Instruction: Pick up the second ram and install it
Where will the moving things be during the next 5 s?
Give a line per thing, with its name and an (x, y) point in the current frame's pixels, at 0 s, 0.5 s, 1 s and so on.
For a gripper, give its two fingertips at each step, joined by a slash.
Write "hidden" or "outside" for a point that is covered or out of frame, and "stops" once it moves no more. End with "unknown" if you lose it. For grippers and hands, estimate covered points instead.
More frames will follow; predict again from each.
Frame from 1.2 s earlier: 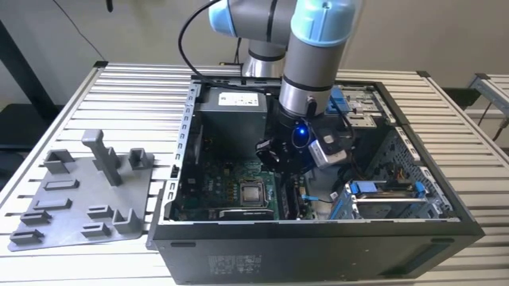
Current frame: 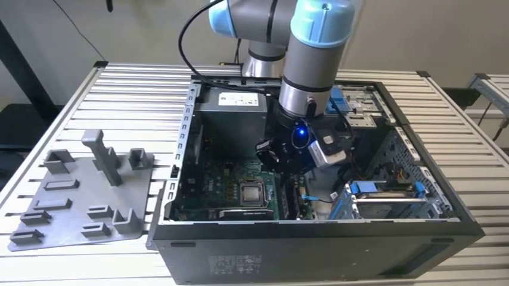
gripper: (285, 184)/(283, 184) (285, 184)/(283, 184) (284, 185)/(282, 185) (284, 185)/(282, 185) (284, 185)/(282, 185) (284, 186)/(282, 186) (284, 185)/(282, 185) (289, 180)/(279, 180) (291, 174)/(281, 173) (288, 173)/(284, 173) (286, 173)/(286, 173)

